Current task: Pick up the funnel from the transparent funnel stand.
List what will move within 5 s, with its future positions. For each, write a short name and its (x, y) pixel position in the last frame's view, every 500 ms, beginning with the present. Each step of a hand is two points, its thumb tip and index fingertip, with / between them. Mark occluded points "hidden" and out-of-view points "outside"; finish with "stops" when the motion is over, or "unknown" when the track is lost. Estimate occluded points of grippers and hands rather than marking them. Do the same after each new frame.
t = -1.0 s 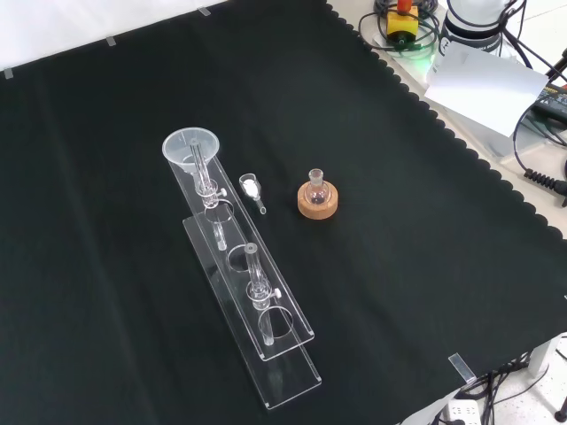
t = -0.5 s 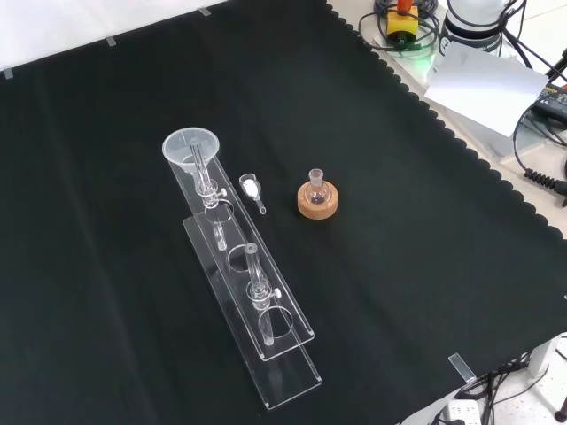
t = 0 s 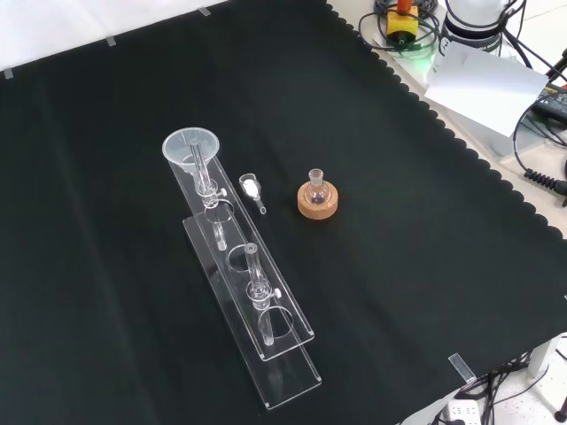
white five-fingered robot hand: outside outside outside (224, 71)/(154, 61) (219, 135)/(140, 129) (216, 153)/(133, 155) (232, 149)/(144, 151) (245, 149)/(156, 151) (243, 154)/(152, 163) (240, 156)/(153, 167) (239, 153)/(155, 167)

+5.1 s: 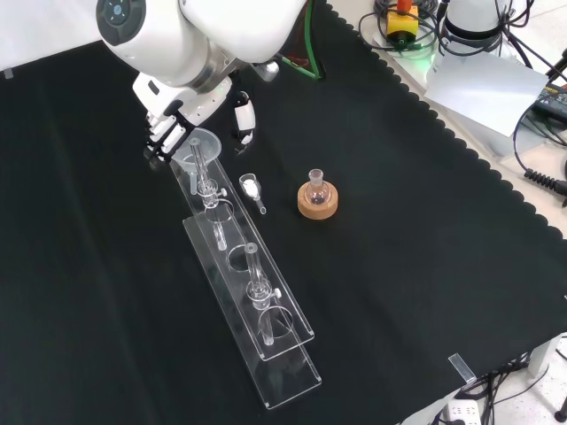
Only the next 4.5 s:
translucent plastic funnel: (194, 154) (196, 154) (200, 153) (202, 142) (201, 116) (217, 88) (246, 58) (272, 46) (290, 60) (297, 73)
white five-fingered robot hand: (238, 151)/(156, 166) (240, 153)/(157, 168) (243, 154)/(163, 164) (246, 142)/(175, 146) (247, 119)/(173, 119) (263, 92)/(188, 88) (288, 62)/(212, 54) (313, 47)/(235, 42) (332, 56)/(254, 60) (337, 67)/(264, 76)

